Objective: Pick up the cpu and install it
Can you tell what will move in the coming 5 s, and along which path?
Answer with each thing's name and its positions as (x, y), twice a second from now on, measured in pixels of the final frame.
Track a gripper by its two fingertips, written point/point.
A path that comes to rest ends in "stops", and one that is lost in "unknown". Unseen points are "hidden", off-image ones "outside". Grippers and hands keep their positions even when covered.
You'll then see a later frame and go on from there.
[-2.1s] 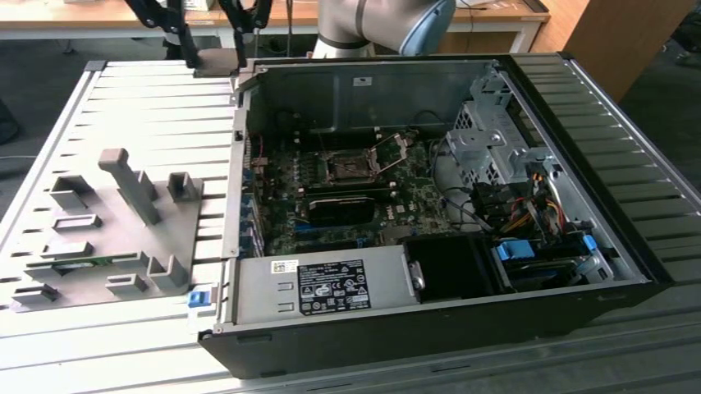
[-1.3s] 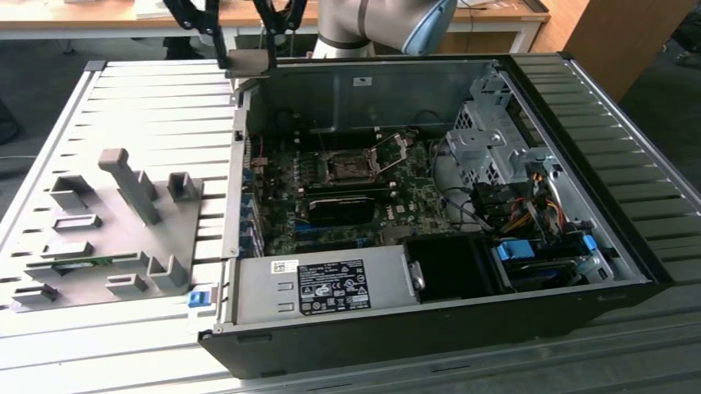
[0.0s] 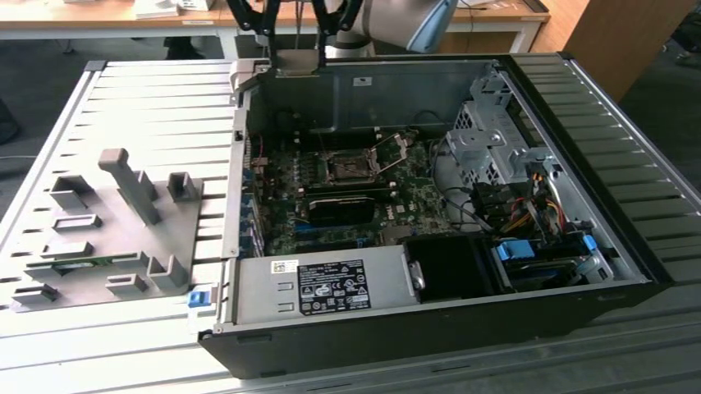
square CPU chip: (297, 62) (316, 62) (335, 61) (353, 60) (361, 60) (367, 60) stops
gripper: (315, 73)/(275, 75) (334, 72)/(295, 74) (352, 70)/(313, 72) (368, 68)/(330, 70) (383, 67)/(345, 69) (384, 67)/(346, 69) stops

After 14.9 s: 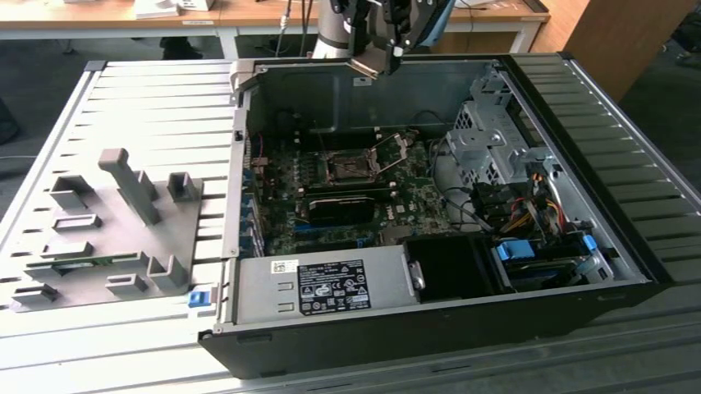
square CPU chip: (371, 61) (371, 61) (371, 62) (371, 62) (371, 63) (371, 64) (371, 66) (371, 70) (370, 74) (370, 77) (369, 80)
gripper: (389, 77)/(358, 62) (389, 78)/(360, 61) (388, 79)/(362, 61) (388, 79)/(362, 61) (388, 80)/(364, 61) (387, 82)/(364, 62) (386, 83)/(364, 63) (384, 87)/(366, 66) (383, 92)/(367, 71) (381, 96)/(368, 75) (380, 99)/(368, 77)

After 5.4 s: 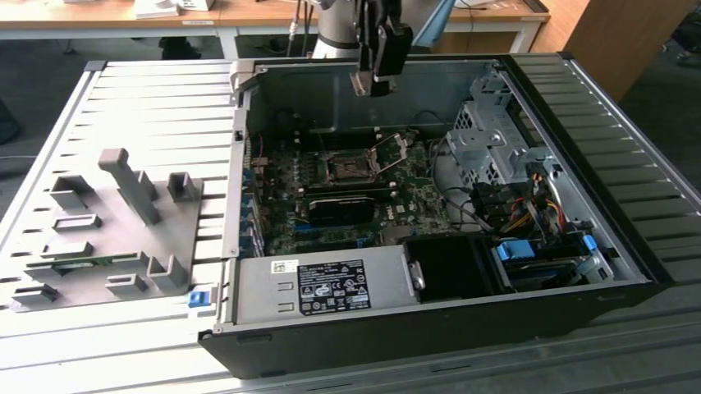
square CPU chip: (368, 82) (367, 86) (365, 90) (364, 93) (363, 95) (361, 98) (361, 102) (360, 107) (359, 112) (358, 117) (358, 120)
gripper: (378, 101)/(369, 79) (377, 104)/(368, 82) (376, 109)/(367, 87) (374, 111)/(366, 90) (372, 112)/(364, 91) (370, 116)/(362, 95) (368, 120)/(362, 99) (367, 125)/(360, 104) (367, 129)/(360, 109) (366, 134)/(359, 114) (365, 137)/(359, 116)

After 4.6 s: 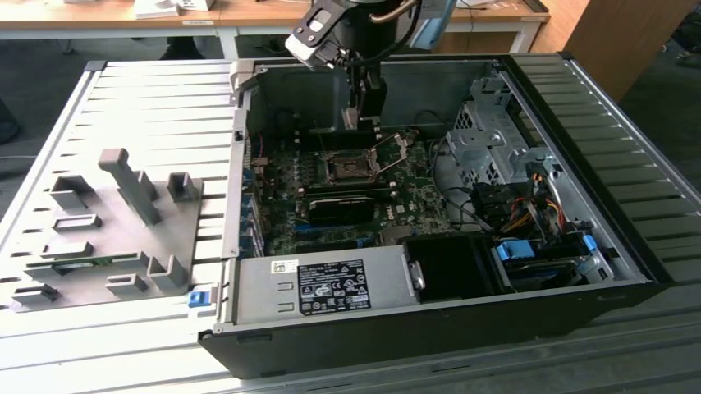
square CPU chip: (358, 118) (357, 121) (357, 123) (356, 126) (355, 130) (355, 134) (354, 138) (353, 141) (353, 145) (352, 149) (352, 151)
gripper: (365, 135)/(359, 115) (365, 137)/(358, 117) (364, 139)/(358, 119) (363, 143)/(357, 123) (362, 147)/(356, 127) (361, 151)/(355, 131) (360, 154)/(354, 135) (359, 158)/(353, 138) (359, 162)/(353, 143) (357, 166)/(352, 146) (357, 169)/(351, 149)

